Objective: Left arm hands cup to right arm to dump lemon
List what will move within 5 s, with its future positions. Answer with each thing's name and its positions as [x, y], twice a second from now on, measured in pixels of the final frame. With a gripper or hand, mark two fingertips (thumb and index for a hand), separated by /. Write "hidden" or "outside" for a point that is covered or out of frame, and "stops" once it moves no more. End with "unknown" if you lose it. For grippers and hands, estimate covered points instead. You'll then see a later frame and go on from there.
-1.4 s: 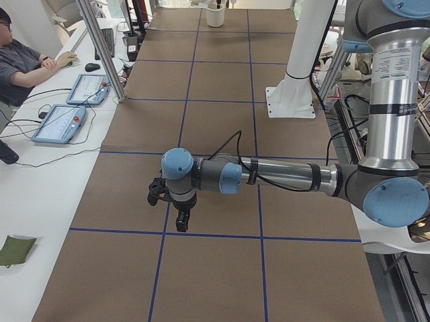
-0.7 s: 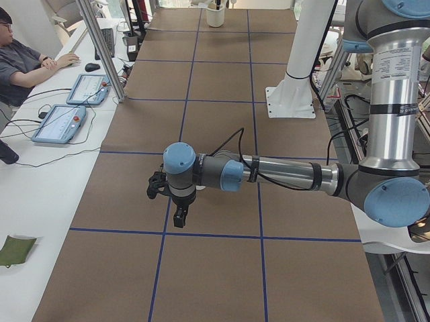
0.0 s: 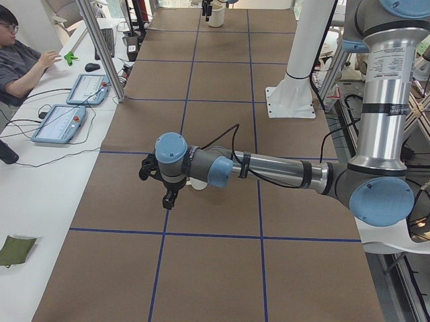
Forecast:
white cup with handle: [199, 180] [199, 180] [199, 180] [199, 179] [198, 177] [194, 167] [185, 145] [182, 118] [178, 91] [182, 78] [190, 70]
hand on the left: [51, 55]/[57, 58] [51, 58]/[56, 62] [50, 61]/[55, 67] [50, 63]/[55, 69] [49, 63]/[54, 69] [45, 63]/[47, 68] [35, 64]/[29, 66] [34, 64]/[27, 66] stops
hand on the right: [54, 53]/[61, 56] [53, 58]/[59, 62] [51, 64]/[58, 68] [49, 65]/[55, 70] [46, 65]/[53, 70] [39, 65]/[46, 70] [27, 65]/[33, 69] [25, 65]/[31, 69] stops
robot's left gripper: [172, 204]/[181, 183] [183, 191]/[191, 171] [188, 187]/[192, 169] [193, 187]/[196, 175] [196, 181]/[196, 181] [195, 172]/[195, 172] [184, 147]/[184, 147] [176, 113]/[176, 112] [178, 87]/[178, 87] [189, 77]/[189, 76] [196, 68]/[195, 67]
robot's right gripper: [208, 23]/[205, 18] [205, 35]/[201, 30] [206, 42]/[202, 37] [207, 42]/[202, 37] [206, 42]/[202, 37] [203, 42]/[198, 37] [197, 44]/[190, 39] [196, 51]/[186, 46] [197, 60]/[187, 52] [202, 68]/[191, 59] [203, 69]/[192, 60]

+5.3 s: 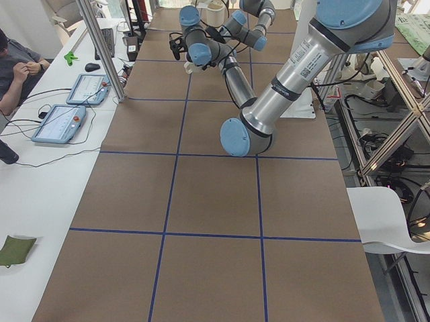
white cup with handle: [194, 66] [195, 65] [196, 64] [197, 64] [199, 65] [198, 65] [188, 52] [178, 40] [183, 27] [192, 15] [201, 8]
robot's left gripper: [197, 66]/[197, 65] [200, 65]/[199, 65] [202, 63]/[202, 62] [202, 62]/[202, 62] [203, 63]/[201, 58] [201, 69]/[196, 53] [194, 92]/[192, 76] [187, 120]/[189, 105] [177, 147]/[185, 133] [175, 164]/[186, 149] [176, 170]/[188, 155]
robot's right gripper: [203, 70]/[193, 59] [202, 69]/[192, 58] [202, 69]/[192, 58] [203, 69]/[193, 58] [204, 70]/[194, 60] [205, 72]/[196, 62] [198, 68]/[191, 59] [185, 52]/[180, 45] [185, 31]/[182, 25] [194, 21]/[191, 15] [205, 16]/[202, 12]

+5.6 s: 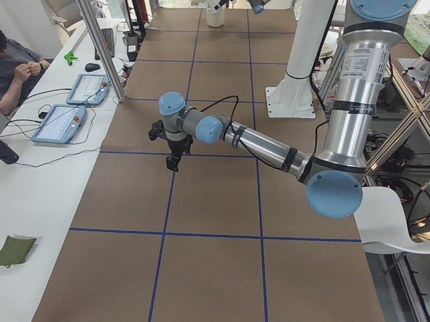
white cup with handle: [213, 5] [214, 3] [216, 2] hidden hidden hidden hidden hidden [218, 1] [212, 3] [203, 8]
robot's right gripper: [215, 10]/[215, 10] [218, 5]/[219, 10] outside/[217, 6] outside/[215, 1] outside outside outside outside outside outside/[209, 4] [207, 9]/[205, 13]

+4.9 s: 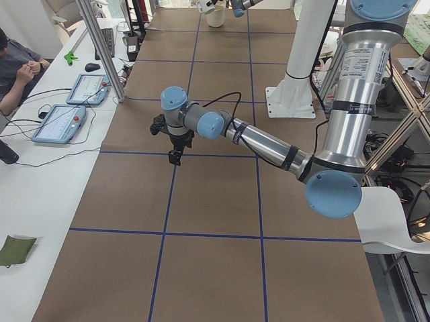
white cup with handle: [206, 5] [193, 15] [185, 22] hidden hidden hidden hidden [176, 71] [179, 74] stops
robot's left gripper: [178, 164]/[189, 149] [179, 164]/[189, 148] [180, 162]/[190, 146] [180, 150]/[186, 132] [181, 115]/[181, 98] [188, 95]/[185, 79] [187, 86]/[183, 71] [187, 79]/[181, 66] [184, 82]/[178, 68] [186, 82]/[180, 70] [187, 79]/[185, 75]
robot's right gripper: [208, 6]/[206, 11] [198, 16]/[196, 19] [187, 30]/[184, 32] [186, 53]/[181, 51] [183, 65]/[176, 60] [179, 72]/[173, 64] [179, 77]/[173, 67] [181, 81]/[176, 69] [184, 83]/[179, 71] stops

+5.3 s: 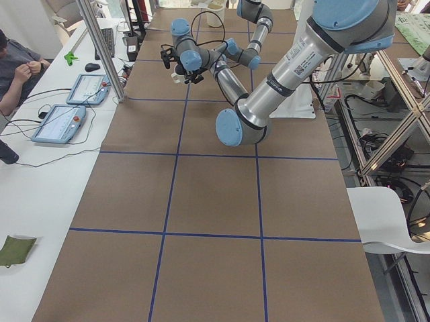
white cup with handle: [180, 74] [180, 74] [181, 72] [183, 72] [185, 74] [185, 74] [186, 74] [183, 79] [181, 96] [186, 121] [189, 140]
hand on the right: [25, 65]/[31, 68] [23, 64]/[31, 67] [23, 64]/[29, 68] [23, 64]/[29, 68] [23, 64]/[29, 68] [23, 64]/[29, 68] [23, 64]/[29, 68] [23, 64]/[29, 68] [23, 64]/[30, 68] [23, 63]/[30, 67] [34, 61]/[41, 65]
robot's left gripper: [187, 79]/[186, 75] [188, 79]/[187, 75] [188, 78]/[188, 77] [188, 78]/[188, 77] [188, 77]/[188, 77] [188, 77]/[188, 76] [188, 77]/[187, 76] [182, 80]/[182, 79] [174, 96]/[174, 95] [180, 123]/[180, 122] [189, 147]/[190, 146]
robot's right gripper: [185, 83]/[180, 71] [185, 83]/[180, 71] [186, 83]/[181, 70] [187, 82]/[182, 68] [191, 83]/[186, 70] [198, 81]/[192, 68] [200, 77]/[194, 65] [198, 72]/[191, 61] [189, 68]/[183, 59] [191, 61]/[188, 54] [190, 50]/[187, 43]

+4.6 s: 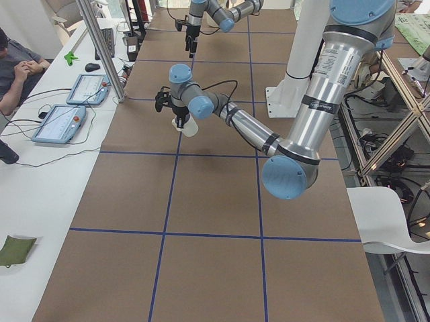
white cup with handle: [187, 125] [189, 144] [191, 162] [194, 178] [194, 179] hidden hidden hidden hidden hidden hidden
hand on the left: [32, 62]/[24, 65] [31, 62]/[23, 65] [30, 62]/[22, 65] [30, 63]/[22, 66] [32, 64]/[25, 66] [26, 48]/[20, 47] [20, 32]/[16, 27] [18, 32]/[14, 27] [17, 33]/[13, 28] stops
hand on the right: [24, 63]/[30, 67] [37, 61]/[43, 64] [50, 58]/[56, 61] [62, 57]/[69, 59] [69, 58]/[76, 61] [67, 58]/[74, 61] stops
robot's left gripper: [182, 128]/[182, 127] [190, 151]/[191, 150] [188, 170]/[188, 169] [186, 180]/[189, 176] [179, 191]/[189, 174] [176, 210]/[187, 190] [188, 229]/[197, 207] [189, 232]/[197, 209] stops
robot's right gripper: [192, 59]/[188, 52] [189, 47]/[187, 40] [190, 36]/[188, 28] [191, 26]/[188, 18] [193, 19]/[192, 12] [201, 12]/[199, 5] [210, 6]/outside [218, 7]/[217, 0] stops

